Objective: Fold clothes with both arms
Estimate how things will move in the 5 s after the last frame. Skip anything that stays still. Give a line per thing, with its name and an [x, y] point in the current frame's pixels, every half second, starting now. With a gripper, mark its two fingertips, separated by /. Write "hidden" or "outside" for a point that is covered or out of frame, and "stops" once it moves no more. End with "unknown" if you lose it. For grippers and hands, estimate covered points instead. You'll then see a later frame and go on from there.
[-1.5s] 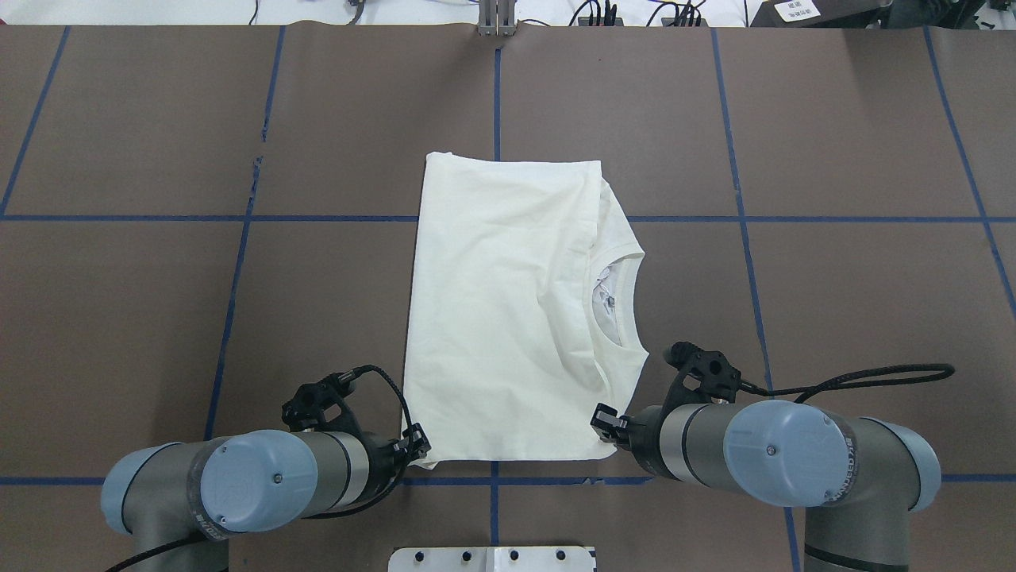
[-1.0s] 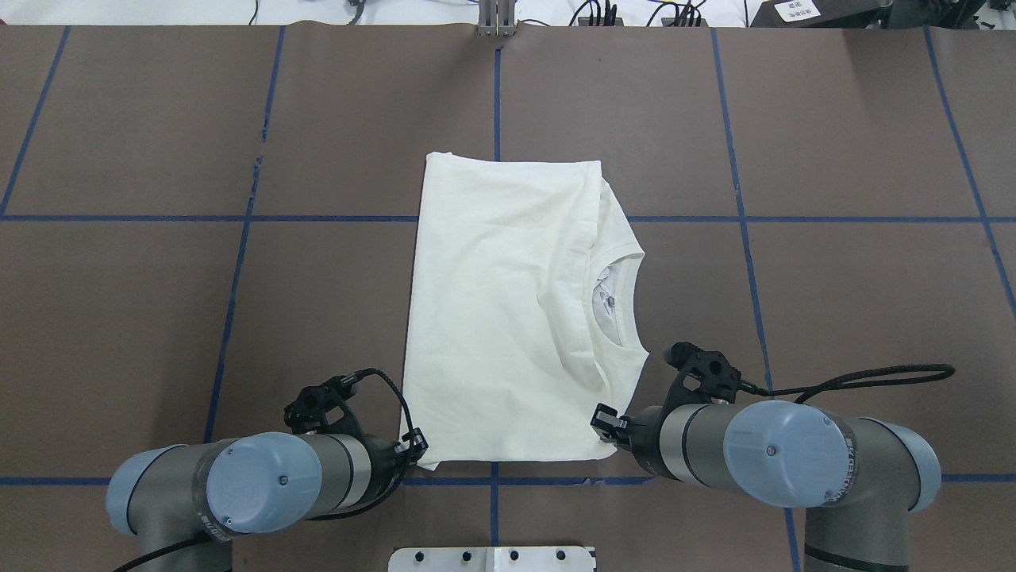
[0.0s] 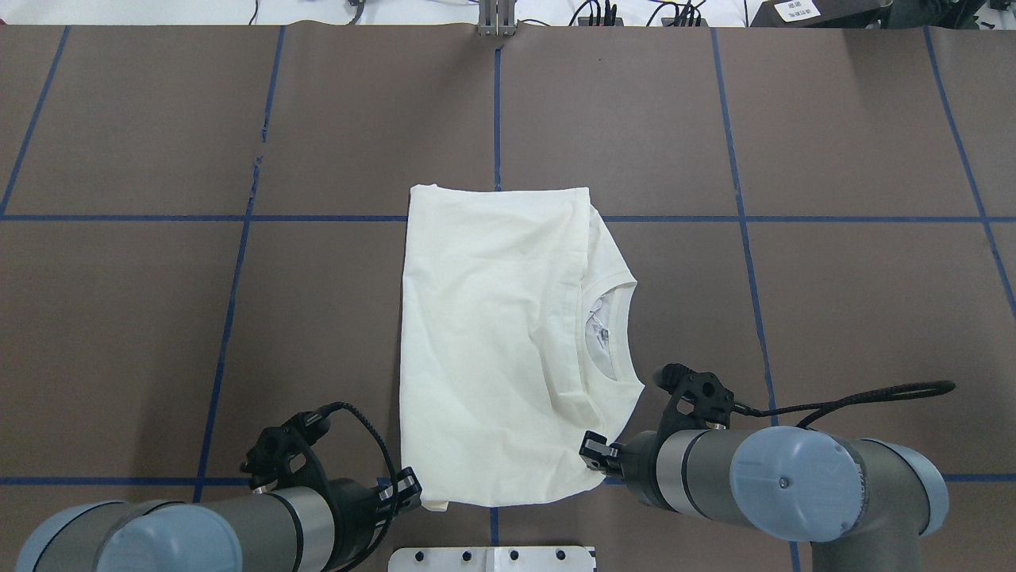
white t-shirt: [508, 346] [510, 337] [512, 327] [522, 302] [521, 288] [511, 278] stops
robot's left gripper: [415, 494]/[416, 493] [411, 523]/[412, 523] [421, 385]/[422, 384] [417, 270]/[418, 269] [416, 237]/[416, 236] [398, 201]/[407, 196] [365, 235]/[369, 233] [386, 258]/[386, 258] [429, 276]/[429, 275] [424, 332]/[424, 332] [425, 366]/[425, 366]
robot's right gripper: [593, 460]/[596, 462] [620, 481]/[623, 482] [625, 356]/[628, 358] [611, 248]/[613, 250] [590, 232]/[593, 233] [582, 227]/[585, 228] [576, 218]/[578, 220] [574, 215]/[576, 217] stops

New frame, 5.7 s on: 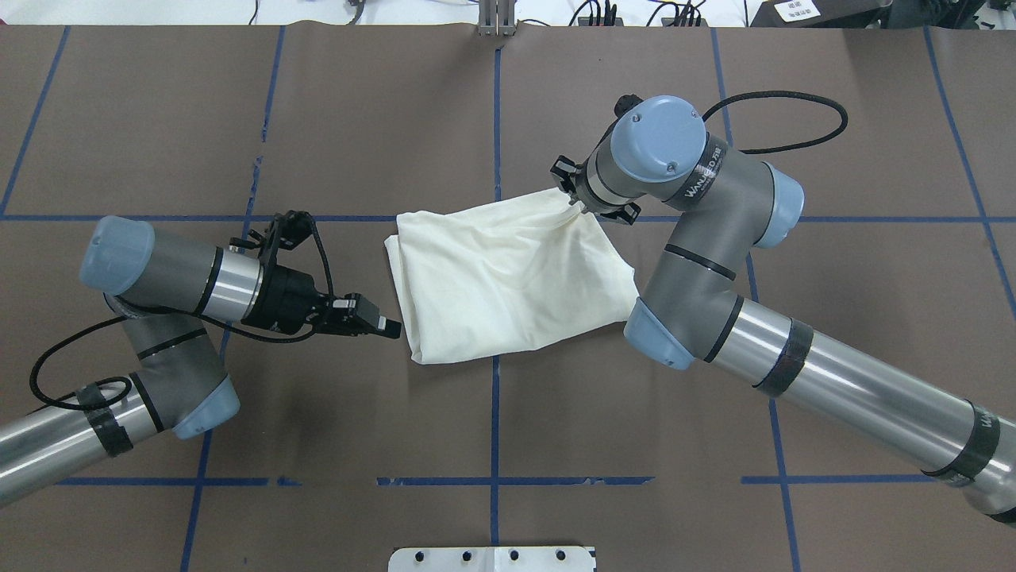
robot's left gripper: [402, 329]/[402, 329] [428, 263]/[428, 263] [435, 255]/[436, 255] [416, 233]/[416, 233] [401, 226]/[401, 226] [344, 203]/[344, 202] [151, 185]/[151, 185] outside outside outside outside
robot's right gripper: [575, 199]/[584, 205] [564, 178]/[601, 200] [531, 255]/[561, 268] [536, 260]/[536, 260] [558, 183]/[558, 183] [647, 126]/[647, 126] [843, 140]/[843, 140] [988, 190]/[988, 190] outside outside outside

